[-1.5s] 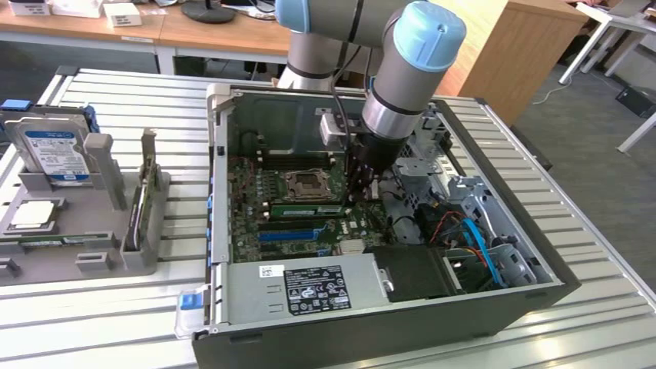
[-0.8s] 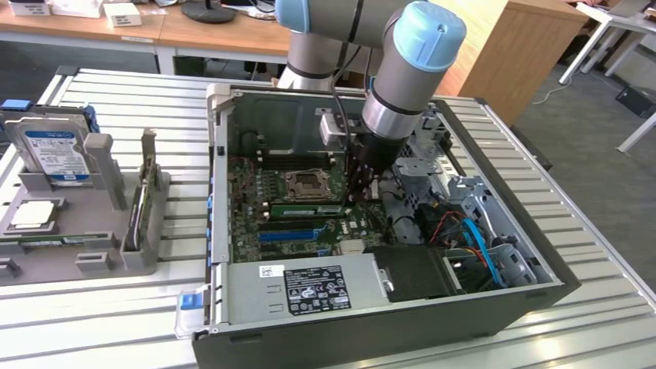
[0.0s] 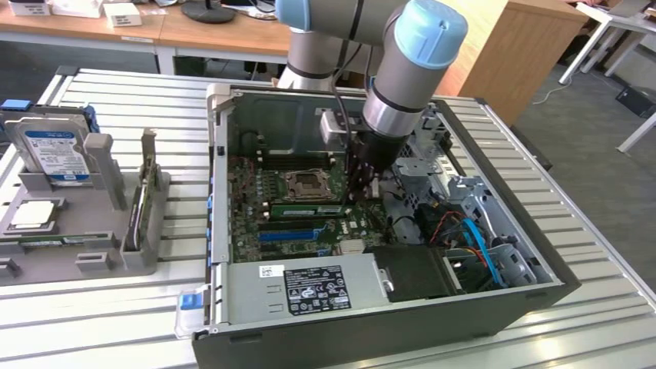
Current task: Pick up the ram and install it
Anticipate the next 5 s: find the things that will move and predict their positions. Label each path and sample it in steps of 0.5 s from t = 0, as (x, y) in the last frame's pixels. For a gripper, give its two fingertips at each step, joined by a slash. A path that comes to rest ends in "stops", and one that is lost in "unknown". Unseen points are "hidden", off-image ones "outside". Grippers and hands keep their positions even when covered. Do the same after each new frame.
black robot gripper: (347, 202)/(346, 198) (349, 199)/(348, 195) (350, 196)/(349, 192) (349, 195)/(348, 191) (345, 195)/(344, 191) (337, 197)/(336, 193) (328, 198)/(327, 194) (321, 199)/(320, 195) (315, 200)/(315, 196) (311, 201)/(311, 197) (308, 201)/(308, 197)

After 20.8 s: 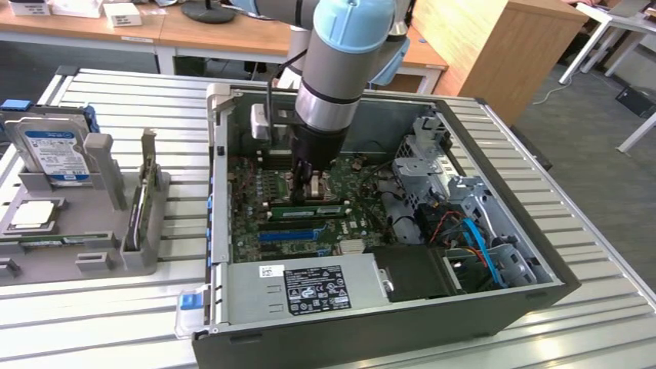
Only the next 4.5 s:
black robot gripper: (297, 204)/(297, 200) (297, 202)/(297, 198) (298, 201)/(298, 197) (298, 199)/(298, 195) (300, 199)/(300, 195) (303, 199)/(303, 195) (309, 199)/(309, 195) (314, 199)/(314, 195) stops

